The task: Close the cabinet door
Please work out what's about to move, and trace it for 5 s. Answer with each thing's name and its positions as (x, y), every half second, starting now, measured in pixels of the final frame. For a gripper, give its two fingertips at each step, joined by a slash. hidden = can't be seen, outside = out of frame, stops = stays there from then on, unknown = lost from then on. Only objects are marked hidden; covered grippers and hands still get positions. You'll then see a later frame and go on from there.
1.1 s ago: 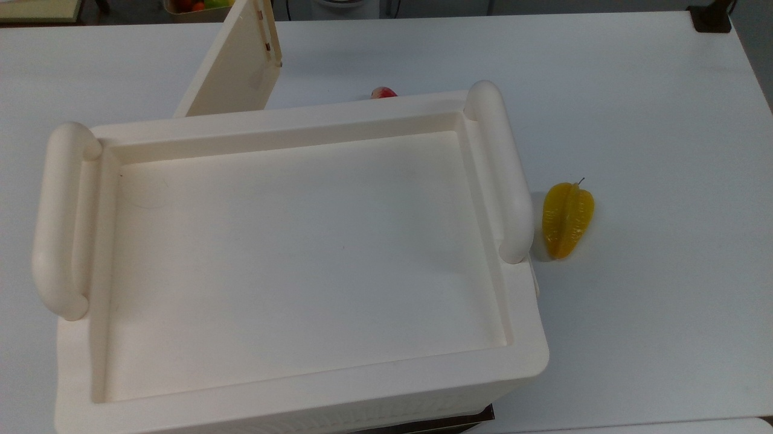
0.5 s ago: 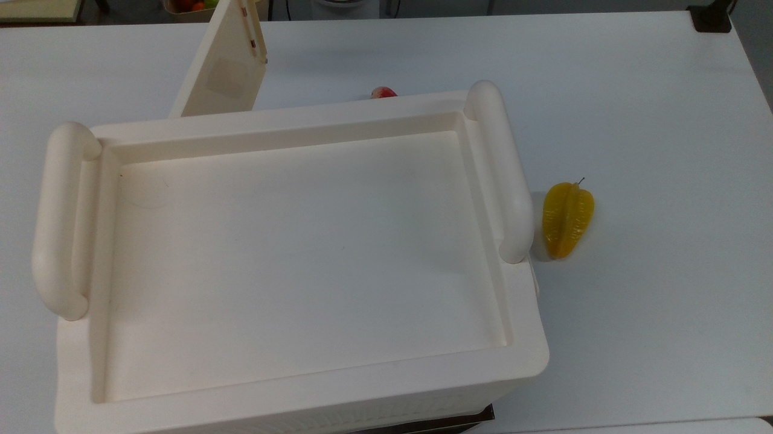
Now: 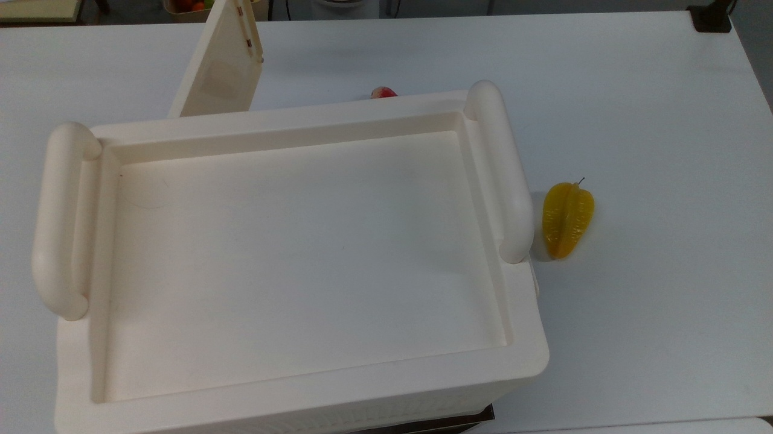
cream cabinet door: (217, 80) (215, 79) (214, 78) (246, 91) (279, 106) hidden hidden hidden hidden hidden hidden
black robot gripper: outside outside (192, 47)/(199, 46) (236, 76)/(243, 74) (294, 109)/(301, 107) (336, 146)/(344, 145) (346, 166)/(353, 165) (347, 165)/(355, 164) (317, 117)/(325, 116) (264, 43)/(282, 43) (245, 24)/(295, 29)

